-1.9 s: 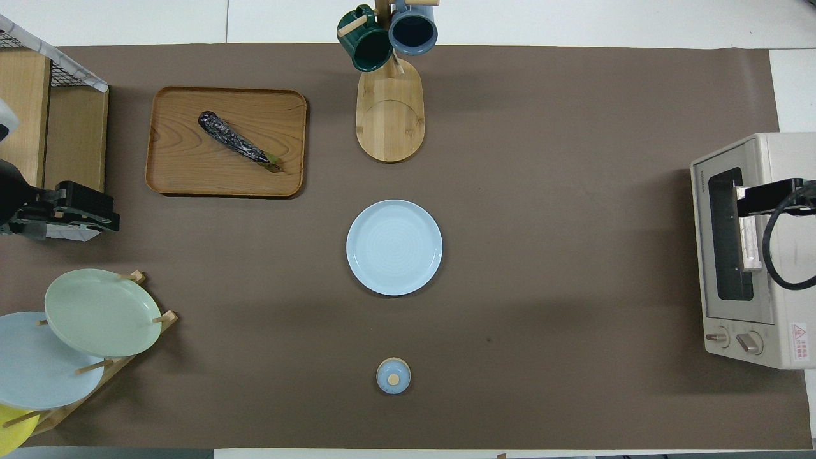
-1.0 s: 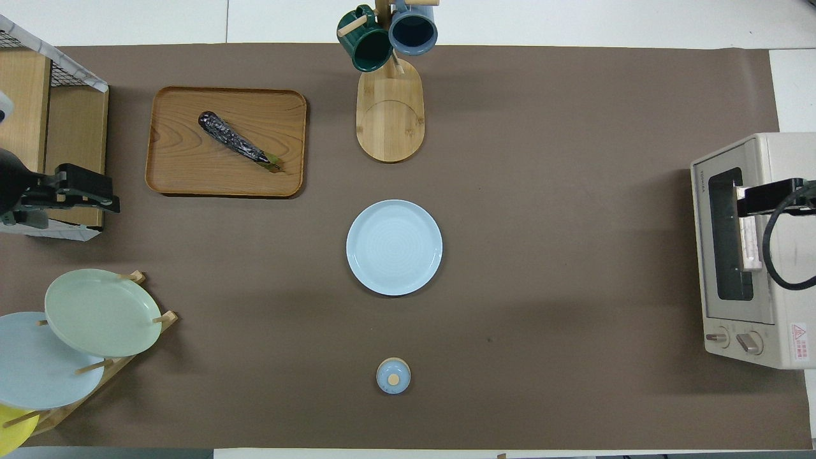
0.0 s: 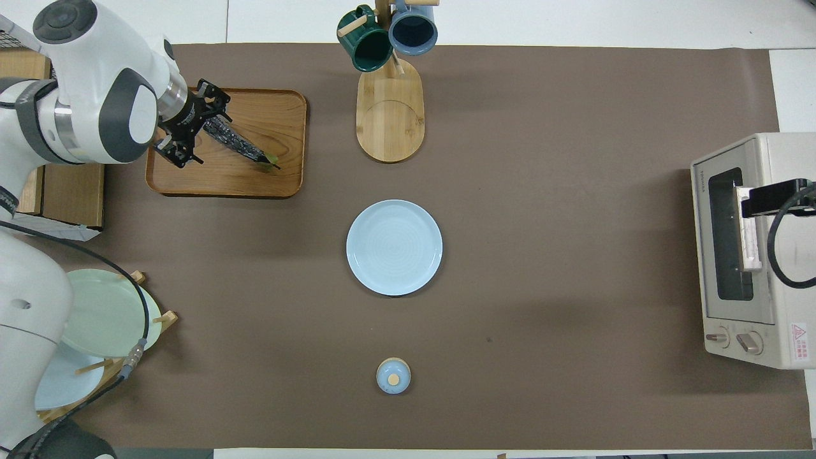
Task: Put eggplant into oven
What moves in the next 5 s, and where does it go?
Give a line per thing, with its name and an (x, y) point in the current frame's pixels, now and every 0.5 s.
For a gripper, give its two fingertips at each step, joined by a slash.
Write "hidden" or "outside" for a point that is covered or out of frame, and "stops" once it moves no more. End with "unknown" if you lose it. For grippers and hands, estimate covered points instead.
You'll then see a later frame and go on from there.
dark purple eggplant: (238, 140) (238, 140) (238, 140) (241, 140) (270, 132) (363, 213) (388, 256) stops
oven door with glass window: (733, 232) (733, 232) (733, 232) (733, 232) (714, 232) (675, 236) (663, 239) stops
robot's left gripper: (223, 119)/(197, 157) (231, 109)/(215, 150) (239, 117)/(225, 153) (233, 128)/(228, 142) (260, 111)/(250, 125) (365, 192)/(349, 198) (399, 251)/(383, 251) (403, 248)/(372, 248) (331, 186)/(282, 196) (243, 159)/(193, 169) (197, 152)/(140, 164)
robot's right gripper: outside/(749, 208) (760, 207)/(745, 206) (758, 221)/(758, 221) (743, 223)/(743, 223) (716, 224)/(716, 224) (633, 229)/(632, 229) (608, 230)/(608, 231) (609, 233)/(609, 233) (720, 236)/(709, 238) (754, 244)/(715, 250) (563, 233)/(526, 240)

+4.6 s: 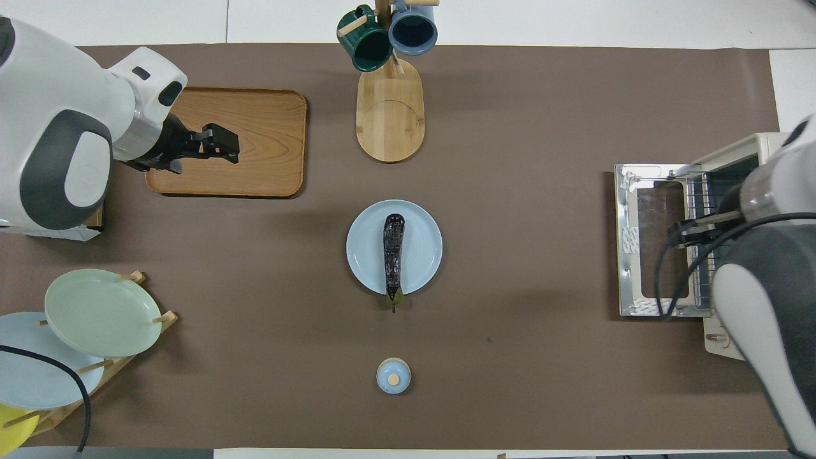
dark purple eggplant: (393, 259) (393, 259) hidden (393, 259) (393, 262) (423, 258) (500, 233) hidden hidden hidden hidden
light blue plate: (394, 247) (394, 247) (394, 247) (394, 247) (396, 251) (424, 248) (502, 228) hidden (729, 221) (722, 226) hidden
robot's left gripper: (233, 155)/(181, 165) (186, 161)/(125, 172) (162, 211)/(97, 215) (120, 210)/(51, 214) (115, 216)/(45, 223) stops
robot's right gripper: (725, 234)/(685, 241) (514, 232)/(477, 238) (401, 230)/(361, 235) (366, 243)/(332, 249) (365, 265)/(343, 270) (376, 263)/(370, 265) (458, 229)/(454, 229) (609, 236)/(605, 236) (686, 227)/(681, 228) (689, 233)/(669, 235) (634, 217)/(629, 217)

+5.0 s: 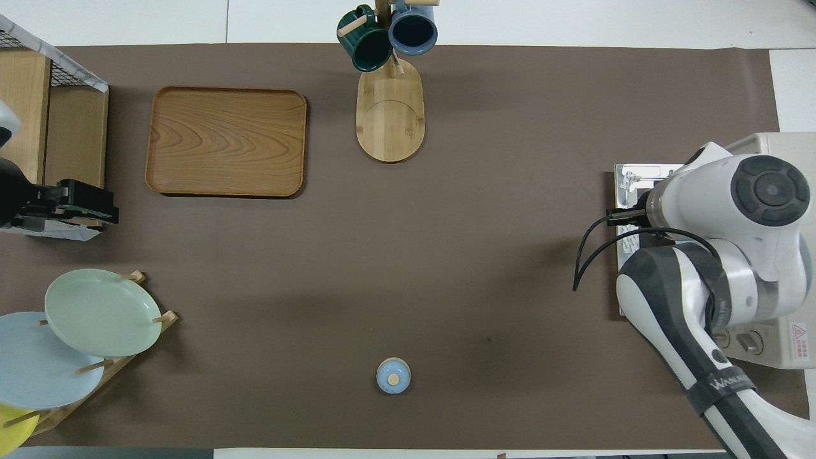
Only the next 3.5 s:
light blue plate: hidden (733, 231) (733, 231) hidden hidden (769, 231) stops
oven door with glass window: (660, 240) (660, 240) (662, 240) (697, 233) (733, 232) stops
robot's right gripper: (626, 217)/(625, 217) (594, 227)/(594, 227) (611, 225)/(611, 225) (682, 211)/(681, 211) (747, 209)/(746, 210) (801, 191)/(760, 200) (798, 189)/(727, 196) outside/(743, 198)

